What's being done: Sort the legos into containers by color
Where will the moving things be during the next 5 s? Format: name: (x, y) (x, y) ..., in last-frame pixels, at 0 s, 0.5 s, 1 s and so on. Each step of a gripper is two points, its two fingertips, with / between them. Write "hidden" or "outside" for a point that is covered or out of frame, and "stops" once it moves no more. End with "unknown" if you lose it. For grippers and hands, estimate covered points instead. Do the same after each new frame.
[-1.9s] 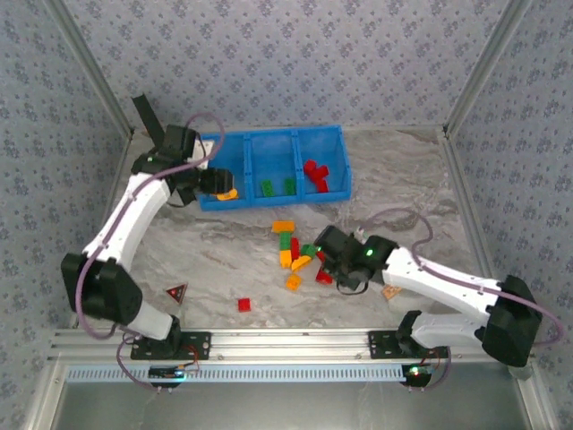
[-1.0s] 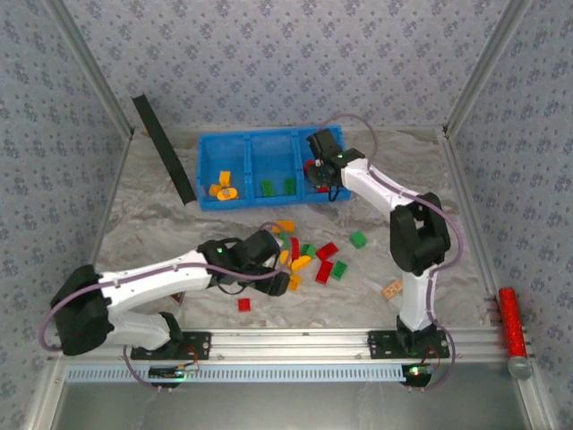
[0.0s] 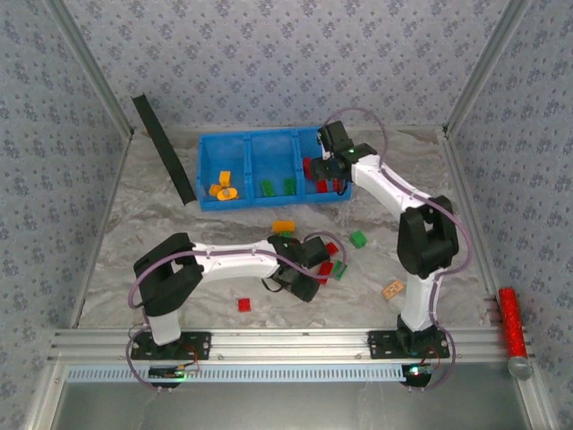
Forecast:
robot's left gripper: (287, 280)/(307, 292) (289, 284)/(301, 291) (280, 265)/(288, 270) (241, 194)/(250, 195) (220, 180)/(229, 180) (224, 188)/(235, 187) (219, 182)/(237, 182) (202, 178)/(224, 177) (202, 236)/(223, 233) (232, 258)/(252, 255) (256, 260)/(276, 259)
robot's right gripper: (318, 172)/(337, 168) (350, 195)/(374, 194) (351, 227)/(376, 229) (346, 237)/(370, 238) (346, 241)/(368, 242) (352, 242)/(363, 242) (352, 236)/(361, 237) (312, 169)/(322, 168) (273, 173)/(282, 170) (271, 187)/(279, 184) (271, 191)/(284, 185)

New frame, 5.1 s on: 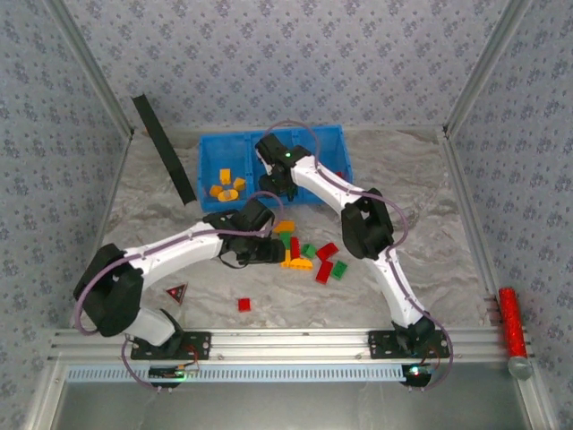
orange lego brick: (285, 258) (285, 258) (285, 258) (279, 260) (273, 261) (256, 252) (235, 195) (228, 188) stops
robot's left gripper: (259, 259)/(280, 258) (272, 260)/(292, 260) (275, 259)/(294, 259) (271, 260)/(287, 259) (269, 260)/(280, 261) (254, 251)/(263, 252) (232, 195)/(242, 194) (225, 185)/(234, 184) (225, 183)/(234, 182) (223, 189)/(235, 187) (220, 183)/(237, 180)
robot's right gripper: (270, 190)/(284, 184) (274, 178)/(290, 171) (315, 190)/(333, 182) (340, 215)/(360, 210) (341, 216)/(361, 212) (331, 269)/(350, 267) (324, 283)/(341, 286) (324, 285)/(340, 288) (323, 281)/(339, 283) (325, 279)/(335, 279) (320, 268)/(329, 267)

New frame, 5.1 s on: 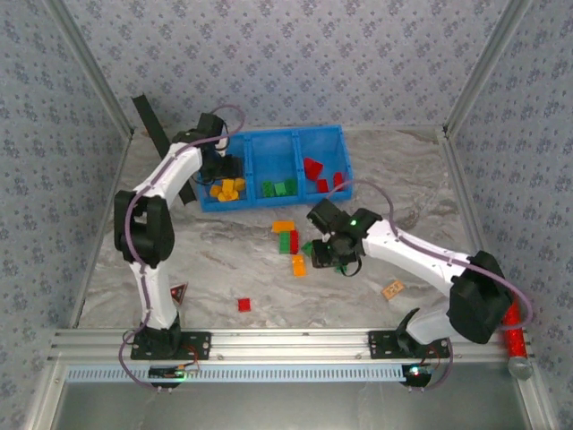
orange curved lego: (298, 265) (298, 265) (298, 265) (298, 265) (291, 256) (272, 233) (253, 210) (233, 190) (234, 189) (238, 189) (241, 190)
robot's left gripper: (219, 178)/(237, 175) (255, 233)/(276, 233) (280, 266)/(301, 266) (289, 269)/(310, 269) (288, 271)/(305, 272) (285, 270)/(294, 270) (253, 216)/(261, 215) (229, 192)/(237, 191) (230, 185)/(238, 183) (227, 185)/(241, 182) (221, 179)/(238, 175)
robot's right gripper: (319, 262)/(328, 261) (326, 189)/(335, 188) (319, 163)/(327, 162) (317, 166)/(327, 165) (318, 169)/(335, 167) (334, 187)/(353, 184) (330, 238)/(349, 236) (303, 246)/(323, 246) (291, 247)/(311, 245) (308, 245)/(325, 235) (303, 253)/(318, 241)

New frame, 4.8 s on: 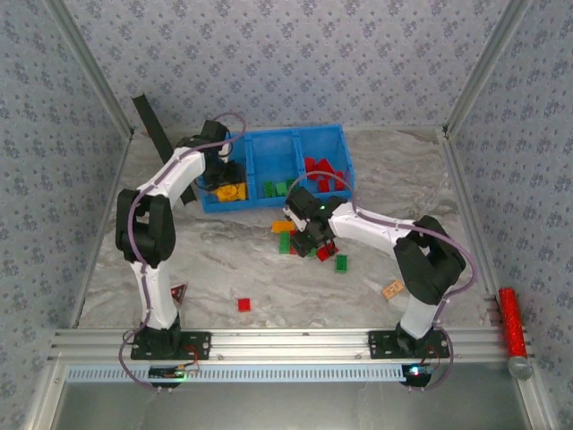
small green lego: (309, 249) hidden hidden hidden hidden hidden hidden (281, 169) (281, 169) (281, 169) hidden
robot's left gripper: (224, 186)/(240, 182) (217, 174)/(236, 170) (214, 201)/(233, 197) (215, 238)/(234, 234) (224, 253)/(244, 249) (229, 258)/(249, 254) (252, 243)/(273, 241) (274, 228)/(297, 227) (273, 229)/(297, 230) (277, 227)/(293, 228) (275, 224)/(286, 224)
robot's right gripper: (302, 247)/(317, 236) (306, 256)/(319, 245) (310, 250)/(317, 244) (287, 186)/(295, 181) (271, 174)/(278, 169) (273, 175)/(282, 170) (271, 181)/(284, 173) (283, 162)/(298, 153) (339, 188)/(359, 184) (358, 231)/(377, 232) (330, 250)/(348, 248)

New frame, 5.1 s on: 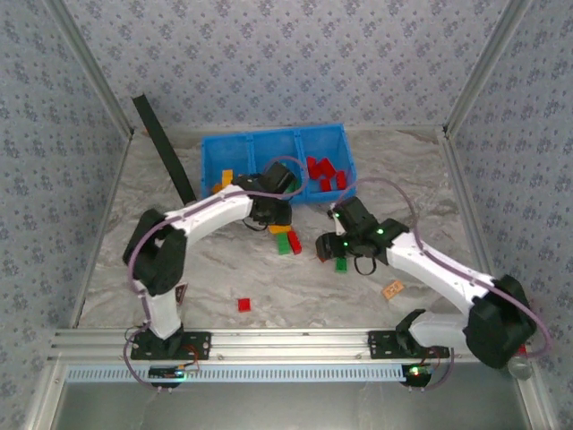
long orange lego: (280, 228) (280, 228) (279, 228) (277, 228) (276, 228) (273, 229) (256, 228) (237, 191) (229, 175) (231, 175) (234, 175)
robot's left gripper: (274, 220)/(285, 220) (268, 219)/(285, 221) (270, 222)/(289, 227) (270, 223)/(287, 227) (273, 224)/(287, 228) (272, 226)/(281, 228) (255, 222)/(264, 224) (230, 178)/(239, 178) (225, 175)/(234, 174) (224, 173)/(238, 171) (220, 167)/(239, 164)
robot's right gripper: (321, 248)/(339, 245) (300, 240)/(317, 235) (300, 242)/(317, 236) (302, 246)/(319, 241) (303, 247)/(320, 242) (299, 247)/(315, 241) (296, 249)/(310, 240) (298, 251)/(313, 242) (304, 245)/(312, 240) (310, 239)/(316, 236) (329, 192)/(336, 190)

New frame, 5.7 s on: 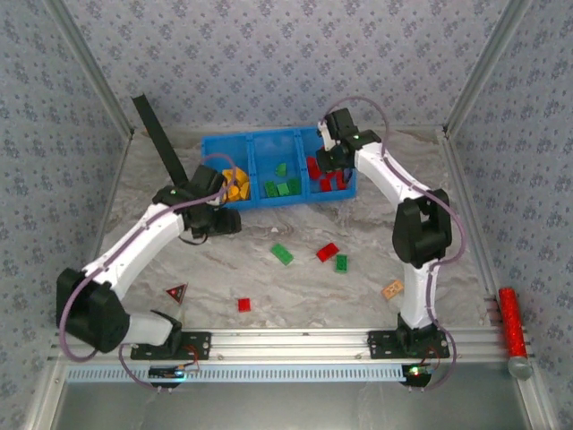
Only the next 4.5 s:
long green lego: (282, 254) (282, 254) (282, 254) (282, 254) (280, 256) (276, 259) (268, 239) (273, 187) (278, 185) (279, 185)
robot's left gripper: (211, 230)/(234, 227) (218, 248)/(242, 241) (244, 247)/(269, 238) (263, 252)/(287, 242) (269, 259)/(287, 249) (271, 259)/(278, 255) (263, 236)/(270, 233) (269, 183)/(276, 180) (275, 175)/(282, 173) (271, 179)/(285, 176)
robot's right gripper: (324, 164)/(331, 162) (322, 173)/(329, 171) (323, 180)/(335, 177) (331, 178)/(348, 175) (341, 213)/(363, 219) (330, 222)/(352, 230) (318, 233)/(337, 245) (311, 241)/(328, 254) (314, 243)/(330, 257) (317, 245)/(332, 258)

